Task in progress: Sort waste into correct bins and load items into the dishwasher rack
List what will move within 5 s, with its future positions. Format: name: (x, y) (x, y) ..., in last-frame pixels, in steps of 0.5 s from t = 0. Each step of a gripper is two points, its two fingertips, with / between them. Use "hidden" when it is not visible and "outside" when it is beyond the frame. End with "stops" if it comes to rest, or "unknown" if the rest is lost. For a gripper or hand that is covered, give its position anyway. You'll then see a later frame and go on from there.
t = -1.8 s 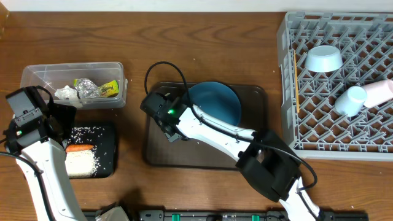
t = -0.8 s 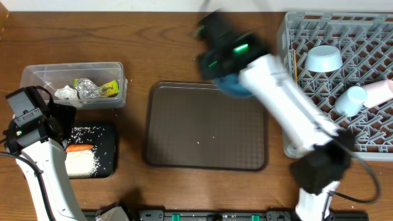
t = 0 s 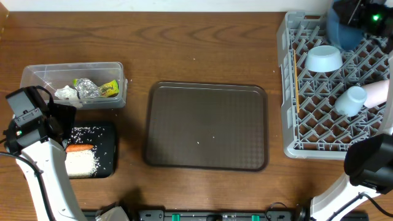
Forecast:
dark blue plate: (344, 26) (343, 21) (354, 23) (362, 25) (368, 30) (343, 25) (330, 22) (325, 22) (326, 22) (332, 20) (332, 20)
robot's right gripper: (337, 1)/(337, 1) (339, 7)/(339, 7) (357, 1)/(357, 1) (373, 7)/(373, 7) outside outside (371, 0)/(366, 11) (316, 22)/(330, 40) (291, 2)/outside (292, 24)/(313, 20) (293, 35)/(307, 32)

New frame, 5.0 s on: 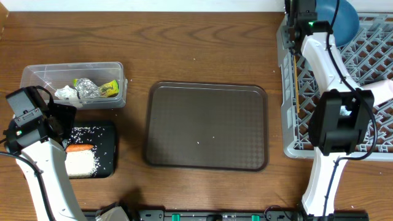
dark blue plate: (332, 20) (346, 23) (355, 28) (354, 22) (353, 22) (357, 27) (363, 30) (370, 43) (372, 54) stops
robot's right gripper: (293, 35)/(307, 32) (307, 29)/(307, 29) (327, 14)/(327, 14) (357, 4)/(357, 4) (358, 10)/(358, 10) (371, 11)/(372, 16) (383, 4)/(384, 25) outside outside (305, 35)/(325, 46) (303, 91)/(336, 100)

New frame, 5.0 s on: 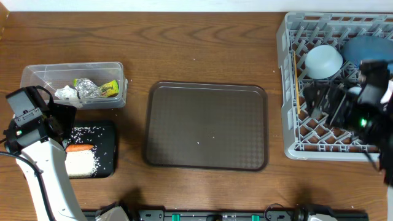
robot's left gripper: (58, 147)/(66, 115) (58, 147)/(66, 115) (58, 147)/(66, 115) (58, 147)/(66, 115) (58, 147)/(66, 115) (58, 147)/(66, 115) (58, 147)/(66, 115) (58, 147)/(66, 115) (58, 147)/(66, 115) (59, 128)/(69, 96) (89, 109)/(118, 94)
robot's right gripper: (303, 91)/(336, 100) (300, 112)/(333, 122) (297, 104)/(332, 107) (274, 130)/(305, 124) (273, 130)/(305, 122) (287, 127)/(322, 124) stops

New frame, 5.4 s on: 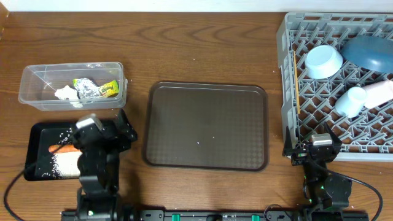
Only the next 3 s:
robot's left gripper: (93, 122)/(123, 112) (103, 123)/(133, 118) (106, 127)/(137, 123) stops

